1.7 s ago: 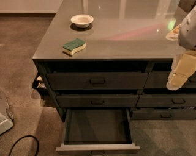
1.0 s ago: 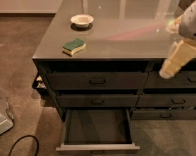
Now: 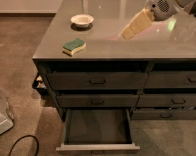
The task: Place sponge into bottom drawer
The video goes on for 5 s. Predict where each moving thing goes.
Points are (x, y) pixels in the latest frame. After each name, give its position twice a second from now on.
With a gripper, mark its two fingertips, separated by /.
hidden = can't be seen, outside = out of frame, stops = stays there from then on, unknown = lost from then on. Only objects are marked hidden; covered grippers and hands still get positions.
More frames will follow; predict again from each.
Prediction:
green and yellow sponge: (74, 47) (74, 47) (74, 47) (74, 47) (74, 47) (74, 47) (74, 47) (74, 47) (72, 48) (70, 48) (77, 53)
robot gripper with yellow fingers: (120, 39)/(127, 31) (100, 47)/(106, 40) (85, 52)/(91, 43) (74, 51)/(81, 42) (68, 49)/(75, 40) (63, 49)/(71, 40) (60, 50)/(69, 41) (58, 51)/(67, 42) (59, 51)/(66, 43) (59, 51)/(66, 44) (67, 56)/(73, 47)

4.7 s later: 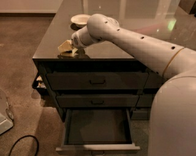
green and yellow sponge: (70, 49) (80, 55) (90, 60) (101, 72) (103, 94) (100, 109) (97, 112) (91, 115) (85, 120) (82, 123) (81, 125)
robot gripper with yellow fingers: (60, 51)/(66, 44) (71, 58)/(77, 48) (82, 64)/(88, 52) (93, 78)/(99, 63) (97, 100)/(102, 86) (94, 114)/(99, 102) (91, 115)/(97, 105) (85, 117)/(91, 109) (79, 121)/(85, 115) (77, 123)/(82, 118) (77, 125)/(82, 120)

